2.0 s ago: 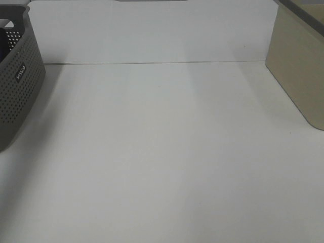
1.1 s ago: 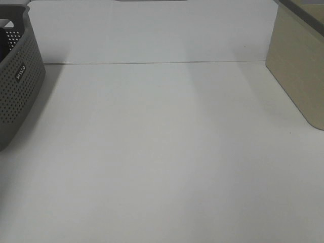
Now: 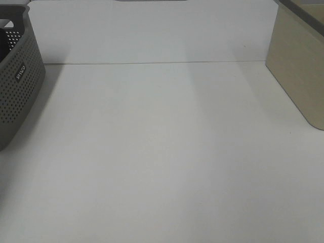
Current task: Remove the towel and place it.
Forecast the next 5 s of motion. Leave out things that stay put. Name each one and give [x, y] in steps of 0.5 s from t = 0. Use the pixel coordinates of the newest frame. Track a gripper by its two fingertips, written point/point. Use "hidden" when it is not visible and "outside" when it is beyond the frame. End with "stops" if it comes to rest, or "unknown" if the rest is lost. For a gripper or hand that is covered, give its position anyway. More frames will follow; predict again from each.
blue towel: [4, 44] [4, 44] [4, 44] [4, 44] [4, 44] [3, 44] [3, 52] [6, 43] [51, 43] [70, 48] [85, 51]
right gripper: outside outside outside outside outside outside outside outside outside [276, 117]/[305, 90] [227, 79]/[248, 55]

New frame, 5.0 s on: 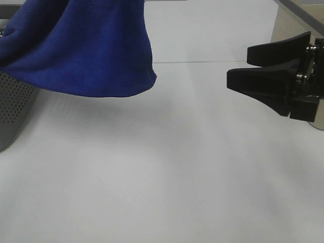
blue towel: [85, 51] [94, 55] [94, 54] [98, 53] [101, 53] [102, 53] [111, 49] [127, 44] [164, 55] [187, 57] [168, 34]
right gripper: [227, 79]/[248, 55] [194, 50]/[201, 31] [146, 63]/[153, 41] [147, 84]/[159, 65] [149, 84]/[156, 76] [151, 82]/[154, 78] [174, 70]/[177, 67] [197, 59]/[199, 55] outside outside outside

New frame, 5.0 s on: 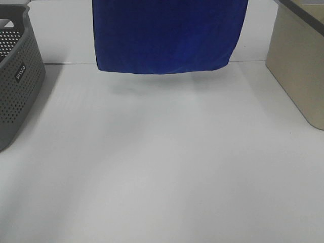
blue towel: [168, 34] [154, 40] [150, 40] [151, 35] [155, 42] [154, 45] [153, 47] [152, 49] [144, 53] [154, 98] [154, 149]
left gripper: outside outside outside outside outside outside outside outside [29, 13]/[32, 11] [29, 105]/[34, 101] outside
right gripper: outside outside outside outside outside outside outside outside [247, 16]/[251, 19] [265, 95]/[269, 98] outside

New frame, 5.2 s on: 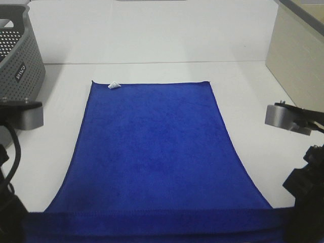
left gripper: outside outside outside outside outside outside outside outside outside [56, 173]/[95, 194] [45, 84]/[85, 93]
right gripper: outside outside outside outside outside outside outside outside outside [230, 192]/[261, 184] [255, 82]/[289, 88]

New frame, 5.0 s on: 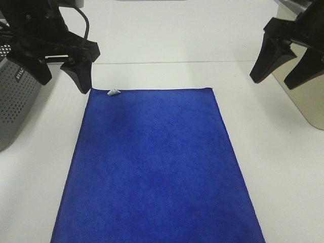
left gripper: [45, 84]/[85, 93] [62, 75]/[97, 81] [73, 82]/[103, 85] [71, 89]/[100, 91] [69, 96]/[96, 97] [70, 100]/[97, 101] [78, 99]/[105, 100] [87, 97]/[113, 100] [96, 97]/[117, 99] [105, 98]/[118, 100] [115, 99]/[119, 100]
right gripper: [255, 82]/[289, 88] [242, 61]/[273, 66] [226, 72]/[253, 76] [222, 80]/[247, 84] [219, 88]/[242, 92] [214, 94]/[237, 97] [207, 94]/[230, 97] [201, 94]/[223, 97] [198, 94]/[216, 97] [199, 95]/[210, 96] [199, 95]/[203, 96]

